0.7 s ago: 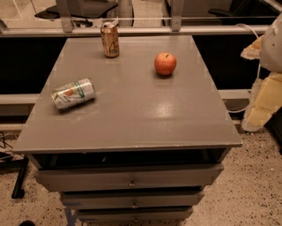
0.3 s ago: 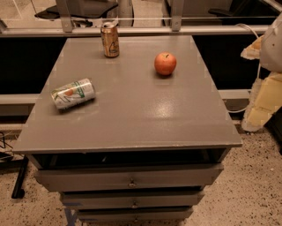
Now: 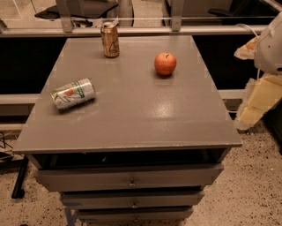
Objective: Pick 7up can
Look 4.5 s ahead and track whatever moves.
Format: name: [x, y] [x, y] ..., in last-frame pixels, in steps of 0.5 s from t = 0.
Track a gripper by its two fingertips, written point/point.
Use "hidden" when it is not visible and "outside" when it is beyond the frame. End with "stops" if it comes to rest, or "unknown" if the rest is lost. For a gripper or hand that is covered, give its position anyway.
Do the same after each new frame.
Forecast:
robot gripper: [240, 127]/[236, 54] [194, 111]/[190, 47] [154, 94]/[150, 32] [128, 94]/[121, 36] [111, 97]/[104, 43] [99, 102]/[92, 51] [91, 103]/[86, 62] [86, 101]/[83, 75] [85, 99]/[82, 78] [86, 98]/[83, 76]

